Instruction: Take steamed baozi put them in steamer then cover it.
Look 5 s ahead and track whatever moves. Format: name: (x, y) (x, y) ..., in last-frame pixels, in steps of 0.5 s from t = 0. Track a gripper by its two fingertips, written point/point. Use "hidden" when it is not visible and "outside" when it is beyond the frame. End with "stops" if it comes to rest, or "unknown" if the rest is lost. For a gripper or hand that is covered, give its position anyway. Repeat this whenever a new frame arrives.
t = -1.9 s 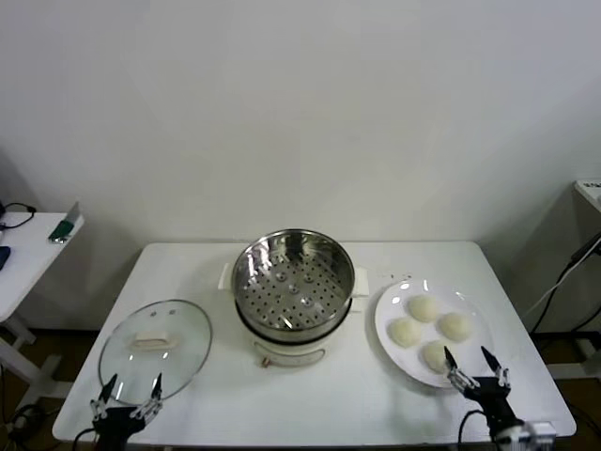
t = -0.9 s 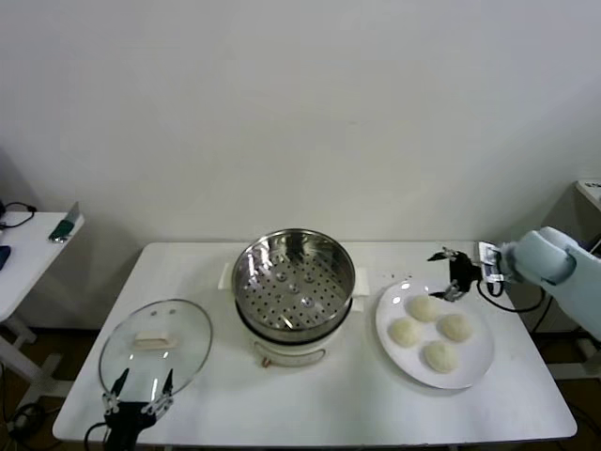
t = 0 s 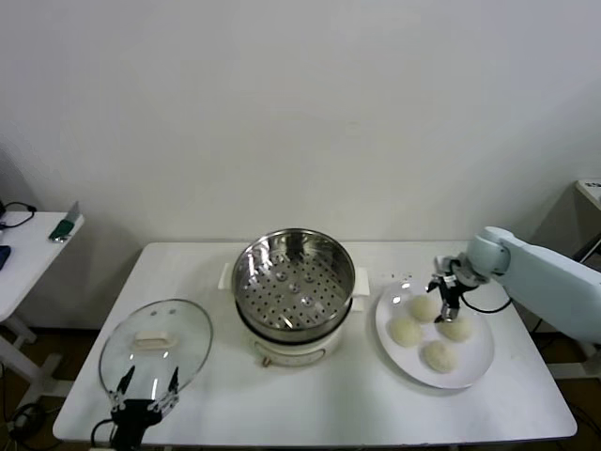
white baozi: (424, 308) (422, 308) (386, 267) (351, 225) (319, 235) (295, 256) (294, 261) stops
robot's left gripper: (136, 364)/(179, 364) (137, 365)/(179, 366) (138, 366)/(180, 366) (137, 361)/(179, 362) (137, 362)/(180, 364) (139, 365)/(181, 366) (140, 365)/(183, 367) (145, 365)/(188, 368) (148, 360)/(190, 362) stops
robot's right gripper: (430, 292)/(436, 323) (426, 297)/(431, 322) (411, 263)/(421, 287) (330, 211)/(354, 230) (287, 244)/(315, 250) (287, 256)/(314, 259) (285, 257)/(318, 260) (344, 220)/(374, 242) (414, 276)/(430, 310) (421, 310)/(429, 345) (413, 312)/(419, 345)

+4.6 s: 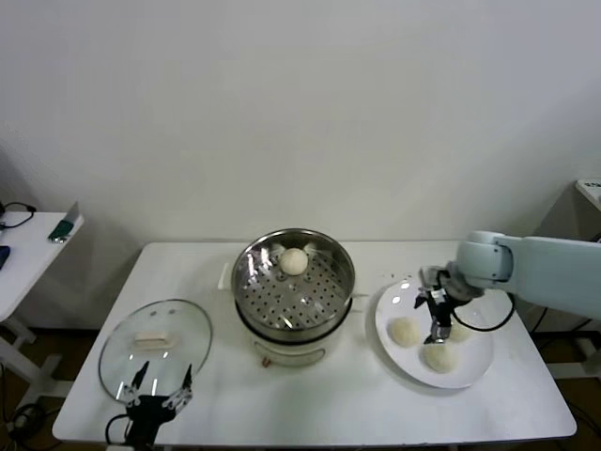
white baozi: (405, 332) (403, 332) (404, 326) (405, 316) (360, 292) (303, 265) (272, 272) (266, 285) stops
robot's left gripper: (151, 359)/(192, 362) (149, 361)/(191, 363) (147, 360)/(188, 362) (150, 358)/(191, 361) (151, 354)/(192, 357) (145, 351)/(188, 354) (144, 351)/(186, 353) (144, 350)/(187, 353) stops
robot's right gripper: (418, 311)/(426, 346) (411, 313)/(417, 346) (406, 317)/(411, 345) (409, 305)/(414, 328) (367, 230)/(372, 255) (290, 237)/(294, 263) (271, 266)/(276, 291) (265, 270)/(271, 300) (289, 252)/(298, 285) (401, 278)/(415, 312) (447, 317)/(460, 353)

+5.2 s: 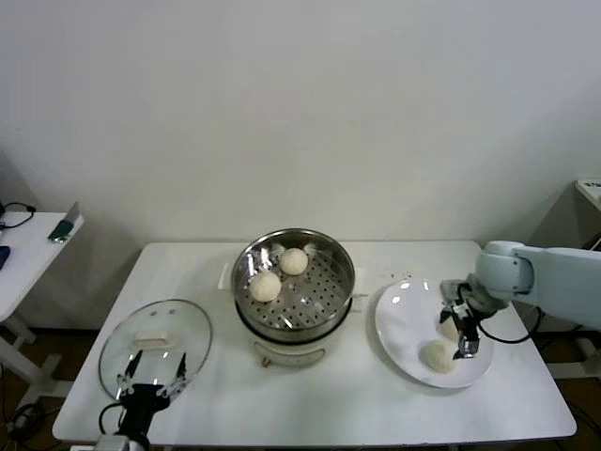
white baozi: (439, 356) (439, 354) (436, 348) (425, 307) (359, 257) (306, 281) (292, 313) stops
robot's right gripper: (446, 328)/(458, 364) (441, 336)/(451, 372) (440, 341)/(447, 369) (425, 283)/(439, 308) (330, 241)/(356, 259) (290, 288)/(320, 294) (281, 312)/(311, 315) (275, 298)/(313, 303) (338, 243)/(370, 264) (441, 267)/(460, 300) (464, 295)/(478, 328)

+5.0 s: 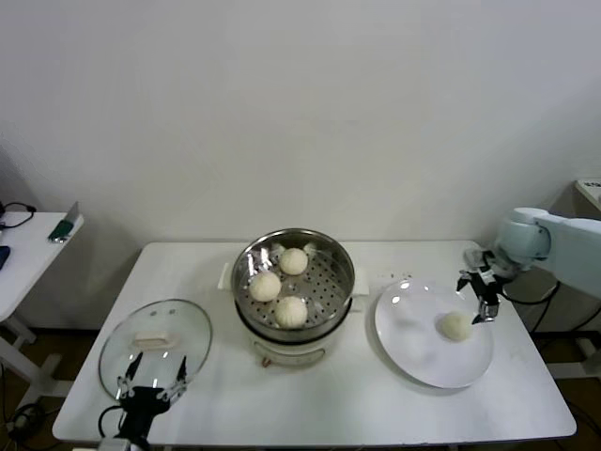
white baozi: (456, 327) (455, 326) (452, 320) (447, 304) (413, 275) (349, 252) (321, 266) (321, 277) (321, 284) stops
robot's left gripper: (144, 350)/(187, 353) (142, 354)/(185, 357) (141, 355)/(184, 358) (142, 352)/(185, 356) (143, 348)/(186, 352) (141, 346)/(184, 350) (139, 344)/(182, 348) (139, 344)/(183, 348) (139, 342)/(182, 346) (137, 338)/(180, 342) (131, 322)/(176, 325)
robot's right gripper: (464, 295)/(478, 328) (459, 309)/(471, 341) (457, 313)/(467, 342) (459, 312)/(466, 335) (411, 253)/(419, 277) (338, 242)/(346, 267) (323, 261)/(332, 285) (323, 271)/(332, 294) (319, 256)/(331, 288) (323, 228)/(327, 262) (364, 180)/(344, 207)

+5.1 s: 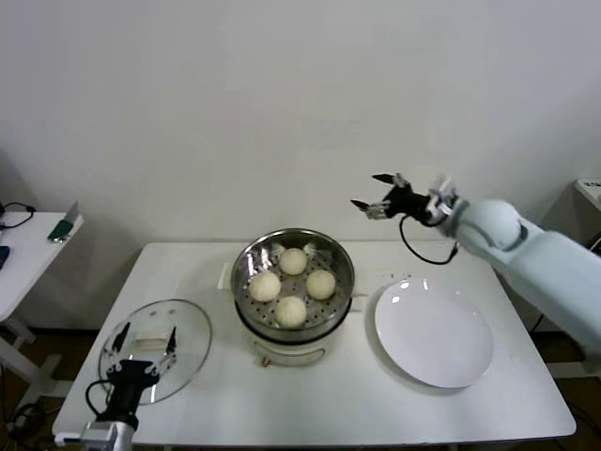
glass lid with white handle: (156, 351) (156, 351) (156, 351) (156, 351) (156, 351) (156, 351) (152, 348) (149, 344) (146, 340) (167, 300) (199, 267)
robot's left gripper: (131, 320)/(176, 324) (127, 320)/(172, 325) (94, 318)/(139, 330) (116, 330)/(137, 347) (135, 331)/(147, 347) (141, 321)/(150, 338) (148, 322)/(153, 333) (146, 328)/(147, 329) (139, 316)/(140, 318) (127, 266)/(129, 268) (182, 237)/(183, 239)
robot's right gripper: (377, 181)/(354, 206) (449, 225)/(417, 237) (472, 311)/(438, 317) (474, 335)/(438, 337) (480, 346)/(443, 346) (484, 349)/(446, 348) (485, 353)/(448, 352) (482, 359)/(444, 358) (482, 358)/(444, 357) (480, 355)/(442, 355) (481, 345)/(442, 345)

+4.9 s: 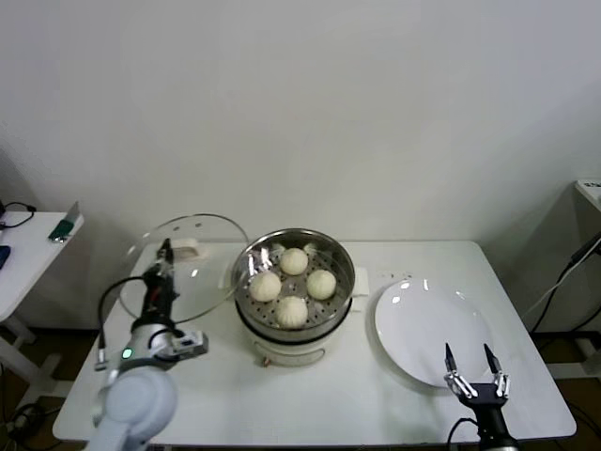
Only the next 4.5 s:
glass lid with white handle: (185, 268) (254, 266) (305, 276) (298, 278) stops
robot's left gripper: (165, 238)/(166, 240) (241, 235)/(242, 237) (291, 243)/(292, 245) (293, 246)/(294, 249) (284, 247)/(284, 249) (282, 244)/(284, 253) (271, 239)/(284, 264) (195, 245)/(231, 266) (149, 290)/(192, 298) (139, 318)/(181, 320)
robot's right gripper: (480, 347)/(442, 347) (484, 344)/(445, 343) (490, 344)/(451, 343) (495, 346)/(455, 344) (494, 349)/(455, 347) (491, 345)/(452, 344) (484, 347)/(446, 346) (480, 335)/(441, 335) (474, 337)/(436, 336) (469, 343)/(431, 342)

